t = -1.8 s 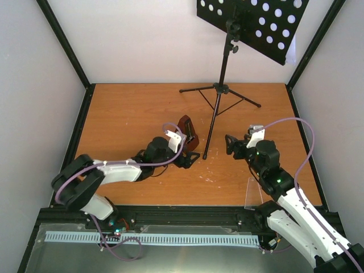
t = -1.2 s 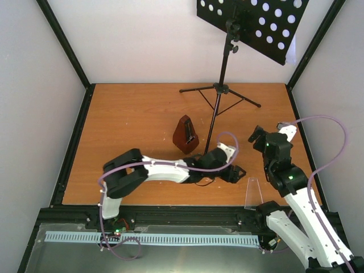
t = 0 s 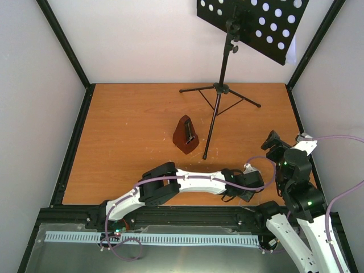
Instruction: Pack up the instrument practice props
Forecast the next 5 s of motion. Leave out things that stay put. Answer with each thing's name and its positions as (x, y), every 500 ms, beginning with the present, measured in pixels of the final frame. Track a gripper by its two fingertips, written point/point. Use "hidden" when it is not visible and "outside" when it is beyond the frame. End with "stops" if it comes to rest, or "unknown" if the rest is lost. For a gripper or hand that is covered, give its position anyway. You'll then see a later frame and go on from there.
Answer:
clear plastic metronome cover: (250, 192) (241, 192) (235, 191) (229, 191) (224, 181) (218, 170) (215, 163) (217, 162) (218, 161) (217, 161) (210, 153)
robot's left gripper: (245, 190)/(247, 191) (230, 186)/(230, 187) (217, 182)/(224, 188) (215, 190)/(218, 193) (203, 187)/(204, 187) (205, 157)/(205, 157) (209, 165)/(209, 165) (211, 163)/(211, 163) (212, 162)/(212, 163) (202, 153)/(206, 162) (150, 126)/(162, 128)
robot's right gripper: (273, 131)/(295, 145) (271, 133)/(293, 146) (269, 135)/(290, 148) (265, 136)/(287, 148) (251, 139)/(272, 146) (232, 146)/(242, 141) (227, 146)/(228, 139) (223, 154)/(220, 143) (215, 154)/(214, 147) (215, 155)/(217, 148) (205, 148)/(215, 142)

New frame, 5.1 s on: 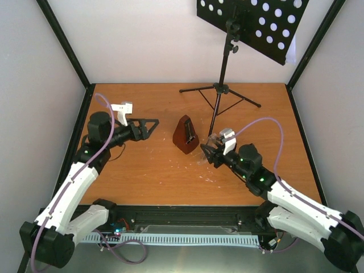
clear plastic metronome cover: (208, 150) (196, 143) (191, 136) (190, 134) (191, 134) (191, 134) (191, 134) (190, 133) (189, 132) stops
robot's left gripper: (146, 121)/(159, 122) (120, 112)/(141, 115) (120, 114)/(142, 117) stops
robot's right gripper: (202, 145)/(211, 139) (188, 138)/(198, 131) (183, 132)/(193, 124) (183, 132)/(192, 124) (184, 132)/(193, 124) (183, 132)/(192, 124) (183, 132)/(192, 124) (183, 130)/(192, 123) (182, 130)/(191, 122) (180, 129)/(190, 121) (179, 133)/(190, 122)

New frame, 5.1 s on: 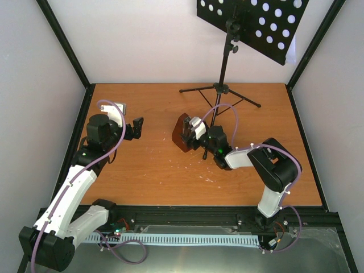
clear plastic metronome cover: (188, 131) (188, 131) (189, 130) (189, 130) (189, 131) (190, 132) (191, 138) (195, 146) (203, 149) (208, 151) (211, 152)
brown wooden metronome: (185, 133) (185, 133) (185, 133) (185, 133) (185, 134) (186, 135) (186, 141) (189, 148) (197, 153) (201, 157) (202, 160)
robot's left gripper: (120, 115)/(142, 119) (120, 116)/(142, 119) (130, 117)/(149, 121) (178, 101)/(192, 109) (187, 114)/(199, 124) (186, 118)/(194, 125) (181, 122)/(191, 127) (183, 139)/(203, 144) (193, 151)/(211, 155) (192, 144)/(208, 154) (199, 127)/(207, 144)
robot's right gripper: (178, 135)/(191, 123) (181, 134)/(196, 120) (198, 134)/(215, 121) (212, 140)/(229, 126) (212, 143)/(229, 129) (212, 144)/(228, 130) (211, 144)/(228, 131) (211, 146)/(227, 133) (215, 146)/(233, 136) (217, 151)/(234, 144) (216, 156)/(233, 151)

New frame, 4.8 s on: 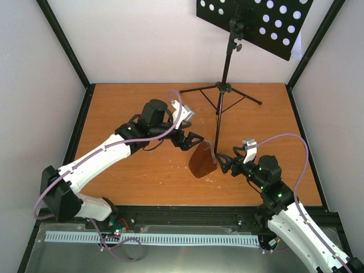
clear plastic metronome cover: (211, 152) (211, 152) (212, 151) (208, 149) (207, 149) (206, 148) (206, 151) (206, 153) (192, 151) (167, 149) (159, 148)
brown wooden metronome: (202, 160) (202, 160) (202, 159) (201, 157) (200, 156) (199, 156) (197, 157) (197, 158) (186, 156) (164, 152) (157, 150)
robot's left gripper: (191, 125)/(203, 140) (203, 134)/(210, 150) (208, 141)/(212, 150) (203, 137)/(206, 145) (202, 137)/(205, 145) (202, 137)/(205, 145) (202, 138)/(205, 146) (195, 138)/(202, 157) (175, 113)/(187, 131) (157, 105)/(172, 115) (161, 97)/(176, 102)
robot's right gripper: (217, 154)/(234, 148) (217, 160)/(233, 155) (215, 165)/(231, 163) (206, 174)/(222, 169) (199, 176)/(217, 168) (201, 173)/(214, 167) (201, 171)/(215, 165) (219, 158)/(234, 158) (208, 164)/(221, 161) (169, 167)/(179, 161) (173, 158)/(189, 150)

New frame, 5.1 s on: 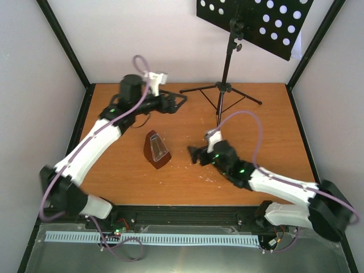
black tripod music stand: (235, 48) (235, 48) (233, 52) (230, 63) (229, 75) (230, 79) (239, 82) (240, 82) (218, 75) (201, 69) (201, 69)
lavender sheet of music: (280, 22) (280, 22) (276, 26) (268, 38) (264, 53) (266, 59) (266, 67) (242, 67) (205, 50) (180, 44) (181, 45)
white sheet of music: hidden hidden hidden hidden (220, 20) (227, 26) (248, 35) (272, 40) (261, 33) (247, 38) (247, 37)
robot's left gripper: (172, 95)/(187, 99) (209, 103)/(223, 104) (222, 113)/(225, 113) (209, 130)/(211, 131) (201, 150)/(202, 151) (201, 152)/(202, 153) (199, 133)/(205, 146) (171, 101)/(184, 112) (152, 104)/(169, 109) (136, 108)/(155, 111) (130, 85)/(148, 89)
robot's right gripper: (188, 147)/(207, 142) (239, 133)/(260, 139) (241, 132)/(261, 139) (234, 123)/(253, 127) (216, 122)/(229, 114) (204, 109)/(207, 102) (212, 110)/(213, 107) (237, 94)/(241, 93) (214, 84)/(218, 84) (194, 90)/(213, 93) (194, 114)/(218, 113)

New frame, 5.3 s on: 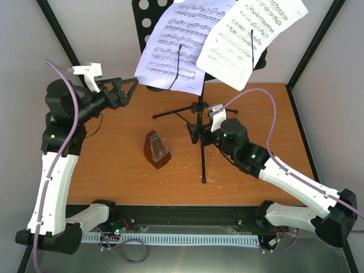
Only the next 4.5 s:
lavender sheet of music: (181, 46) (181, 46) (181, 46) (179, 46) (167, 55) (138, 103) (127, 121) (126, 125) stops
robot's left gripper: (122, 80)/(138, 81) (133, 78)/(141, 81) (138, 78)/(140, 79) (140, 77)/(140, 77) (129, 78)/(129, 78) (102, 101)/(102, 101) (115, 139)/(115, 139) (106, 146)/(116, 135) (83, 95)/(100, 89) (129, 78)/(139, 80)
robot's right gripper: (187, 124)/(209, 118) (175, 101)/(189, 90) (170, 72)/(183, 69) (171, 63)/(176, 62) (173, 63)/(174, 63) (174, 62)/(175, 62) (174, 62)/(175, 62) (172, 69)/(183, 63) (213, 62)/(232, 53) (254, 54)/(269, 54)

